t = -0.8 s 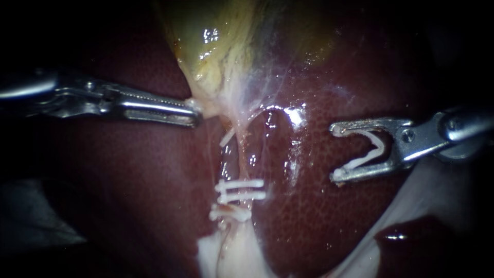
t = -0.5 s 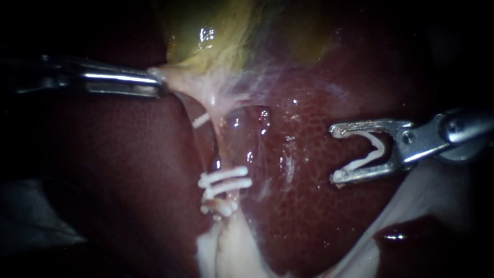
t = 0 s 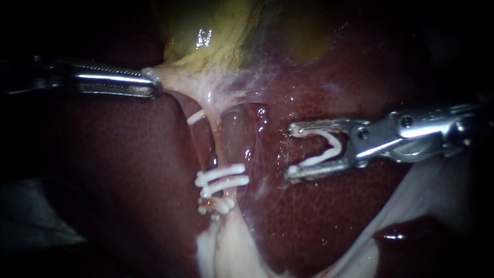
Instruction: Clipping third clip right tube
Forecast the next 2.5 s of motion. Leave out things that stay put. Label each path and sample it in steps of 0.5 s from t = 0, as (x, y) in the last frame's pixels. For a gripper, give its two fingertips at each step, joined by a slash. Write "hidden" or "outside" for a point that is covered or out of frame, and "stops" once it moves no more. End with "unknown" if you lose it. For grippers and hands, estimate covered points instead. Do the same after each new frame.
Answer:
white surgical clip: (319, 148) (277, 148) (235, 148) (224, 147) (219, 146) (217, 146)
right gripper: (291, 128)/(287, 175) (251, 130)/(247, 170) (212, 132)/(206, 165) (199, 136)/(195, 160) (193, 140)/(191, 156) (189, 143)/(189, 153)

